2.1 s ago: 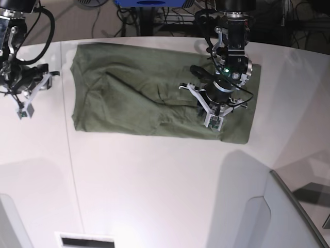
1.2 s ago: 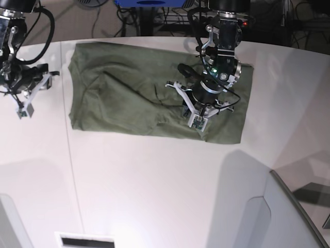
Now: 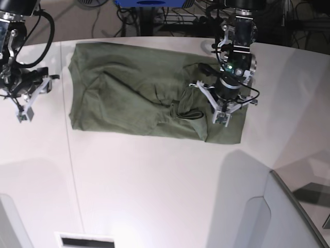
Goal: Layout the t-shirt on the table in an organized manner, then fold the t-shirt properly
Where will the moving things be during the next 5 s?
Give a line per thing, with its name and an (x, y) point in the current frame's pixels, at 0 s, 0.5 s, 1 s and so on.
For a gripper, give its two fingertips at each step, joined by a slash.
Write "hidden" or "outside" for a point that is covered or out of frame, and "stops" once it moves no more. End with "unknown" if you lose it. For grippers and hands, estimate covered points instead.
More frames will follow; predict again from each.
olive green t-shirt: (158, 93) (158, 93) (158, 93) (156, 92) (153, 91) (152, 90) (152, 90) (152, 90) (153, 90) (151, 90) (155, 91)
robot's left gripper: (216, 113)/(216, 113) (176, 144)/(176, 144) (196, 102)/(195, 102) (193, 76)/(192, 76) (183, 80)/(183, 80) (270, 85)/(270, 85) (281, 81)/(281, 82) (247, 98)/(247, 98) (241, 102)/(241, 102) (224, 102)/(223, 102) (199, 109)/(199, 109)
robot's right gripper: (54, 92)/(42, 93) (54, 92)/(42, 93) (55, 91)/(43, 92) (55, 91)/(43, 92) (57, 91)/(45, 92) (77, 109)/(55, 104) (85, 96)/(64, 96) (105, 88)/(84, 90) (111, 95)/(96, 95) (100, 99)/(99, 99) (133, 101)/(131, 101)

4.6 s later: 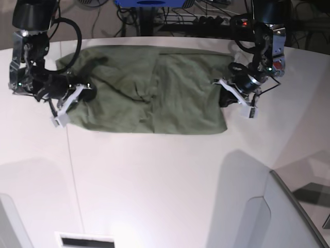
olive green t-shirt: (147, 90) (157, 92) (164, 93) (167, 93) (169, 93) stops
robot's left gripper: (219, 103)/(219, 103) (198, 108)/(198, 108) (199, 105)/(199, 105) (199, 105)/(199, 105) (228, 107)/(228, 107) (214, 96)/(214, 96) (221, 96)/(221, 96) (300, 93)/(300, 93) (305, 87)/(305, 87) (324, 74)/(324, 74) (326, 74)/(326, 74)
robot's right gripper: (97, 99)/(95, 99) (141, 102)/(140, 102) (164, 111)/(162, 111) (173, 108)/(171, 108) (174, 112)/(172, 111) (179, 109)/(178, 109) (183, 112)/(174, 108) (209, 103)/(194, 101) (225, 91)/(209, 94) (162, 107)/(161, 107) (151, 109)/(151, 109)

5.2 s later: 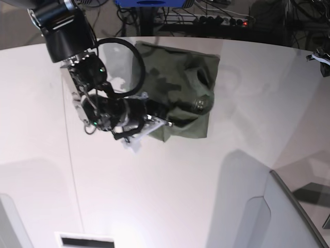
robot's left gripper: (326, 74)/(326, 74) (326, 74)/(326, 74) (295, 75)/(295, 75) (265, 62)/(252, 61) (239, 46)/(222, 45) (239, 79)/(222, 78) (236, 81)/(221, 82) (223, 79)/(222, 79) (222, 73)/(222, 73) (224, 67)/(223, 67) (224, 63)/(219, 63)
robot's right gripper: (167, 115)/(167, 115) (214, 121)/(214, 122) (170, 96)/(170, 96) (96, 99)/(96, 99) (87, 87)/(87, 87) (92, 81)/(92, 81) (90, 82)/(90, 82) (90, 82)/(90, 82) stops

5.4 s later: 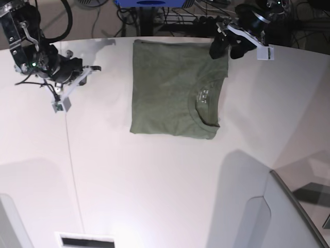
olive green t-shirt: (176, 88) (177, 88) (178, 88) (179, 87) (184, 87) (170, 94) (157, 94) stops
robot's left gripper: (233, 57)/(216, 57) (247, 95)/(231, 98) (218, 99)/(202, 98) (204, 99)/(202, 99) (202, 110)/(201, 108) (164, 119)/(164, 117) (147, 115)/(146, 113) (148, 118)/(147, 112) (153, 148)/(149, 125) (157, 159)/(155, 138) (237, 91)/(237, 91)
robot's right gripper: (89, 82)/(88, 82) (90, 82)/(90, 82) (90, 82)/(90, 82) (90, 82)/(90, 82) (93, 86)/(93, 86) (77, 103)/(77, 103) (68, 100)/(68, 100) (69, 100)/(69, 100) (69, 100)/(69, 100) (69, 99)/(69, 99) (67, 62)/(66, 62)

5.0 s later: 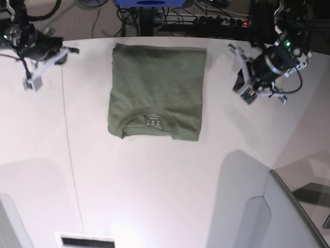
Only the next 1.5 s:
robot's left gripper: (237, 91)/(237, 91) (226, 9)/(226, 9) outside (212, 2)/(212, 2)
robot's right gripper: (67, 62)/(66, 62) outside outside outside

